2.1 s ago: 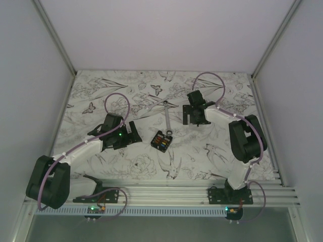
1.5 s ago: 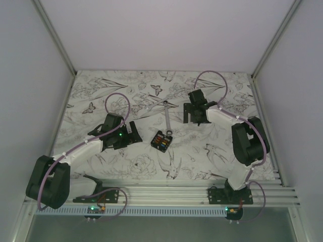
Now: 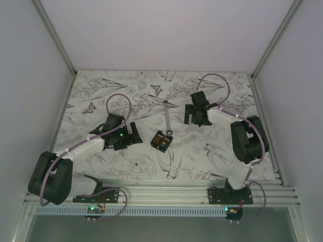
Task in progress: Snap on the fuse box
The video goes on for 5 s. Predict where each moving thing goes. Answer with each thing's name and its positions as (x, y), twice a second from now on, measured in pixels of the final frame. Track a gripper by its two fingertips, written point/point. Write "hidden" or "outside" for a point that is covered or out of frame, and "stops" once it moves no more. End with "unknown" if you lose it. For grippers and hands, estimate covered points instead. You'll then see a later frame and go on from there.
black fuse box base with coloured fuses: (161, 141) (161, 141) (161, 141) (163, 142) (171, 145) (176, 146) stops
clear plastic fuse box cover: (192, 124) (192, 124) (193, 125) (191, 126) (181, 133) (176, 141) (176, 143) stops
robot's left gripper: (127, 146)/(142, 141) (129, 145)/(143, 141) (137, 138)/(147, 135) (148, 141)/(152, 140) (158, 147)/(162, 146) (161, 149)/(167, 147) (150, 148)/(159, 145) stops
robot's right gripper: (188, 123)/(203, 124) (188, 124)/(203, 125) (190, 123)/(205, 124) (186, 125)/(202, 124) (175, 132)/(190, 130) (172, 141)/(188, 139) (168, 142)/(184, 140) (169, 143)/(184, 141) (168, 143)/(184, 141) (168, 144)/(184, 141) (169, 140)/(186, 138)

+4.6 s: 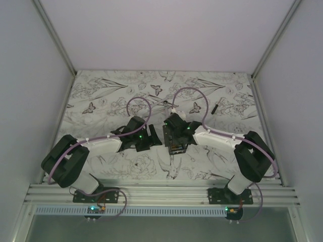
black fuse box base with coloured fuses: (177, 145) (177, 145) (177, 146) (175, 146) (170, 147) (166, 148) (165, 148) (164, 148) (160, 147) stops
clear plastic fuse box cover: (177, 144) (177, 144) (177, 145) (175, 145) (170, 147) (166, 148) (165, 148) (164, 147) (160, 146) stops
robot's left gripper: (149, 148)/(161, 144) (152, 147)/(163, 144) (164, 145)/(169, 143) (167, 145)/(171, 144) (163, 146)/(166, 145) (155, 147)/(159, 146) (156, 151)/(160, 150) (156, 152)/(158, 152) (146, 148)/(152, 146) (150, 137)/(157, 136) (155, 139)/(157, 138)
robot's right gripper: (168, 143)/(185, 141) (173, 140)/(190, 138) (181, 142)/(190, 141) (182, 144)/(184, 144) (177, 147)/(179, 147) (171, 151)/(175, 150) (171, 150)/(174, 150) (171, 149)/(172, 149) (170, 145)/(175, 145) (168, 138)/(172, 138) (168, 139)/(170, 140)

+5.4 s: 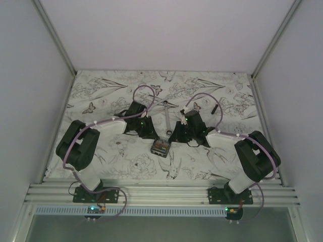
robot's left gripper: (156, 139)/(158, 138) (146, 147)/(155, 145) (146, 155)/(154, 153) (151, 148)/(155, 147) (146, 145)/(155, 142) (150, 151)/(158, 148) (153, 151)/(158, 149) (150, 149)/(154, 148) (150, 150)/(154, 148) (148, 152)/(154, 150) (142, 154)/(153, 151)
robot's right gripper: (169, 140)/(171, 140) (168, 143)/(175, 143) (164, 141)/(170, 140) (168, 149)/(172, 148) (171, 149)/(177, 148) (170, 144)/(174, 143) (168, 148)/(169, 148) (165, 150)/(167, 149) (165, 151)/(167, 150) (165, 150)/(167, 150) (165, 152)/(170, 150)

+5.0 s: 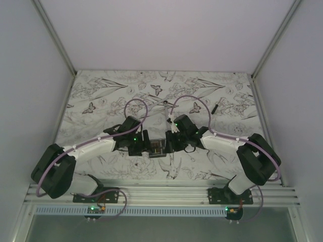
robot's left gripper: (142, 154)/(153, 152) (146, 155)/(154, 153) (148, 155)/(154, 154) (147, 155)/(154, 153) (142, 145)/(151, 142) (147, 144)/(152, 143) (148, 145)/(153, 143) (144, 144)/(155, 141) (106, 132)/(123, 125) (89, 130)/(106, 125) (98, 127)/(115, 126)
robot's right gripper: (165, 152)/(170, 150) (161, 153)/(167, 152) (160, 153)/(165, 152) (161, 152)/(166, 150) (162, 141)/(168, 140) (159, 142)/(163, 141) (160, 141)/(163, 140) (165, 140)/(171, 138) (204, 115)/(221, 118) (221, 114)/(238, 118) (217, 119)/(234, 121)

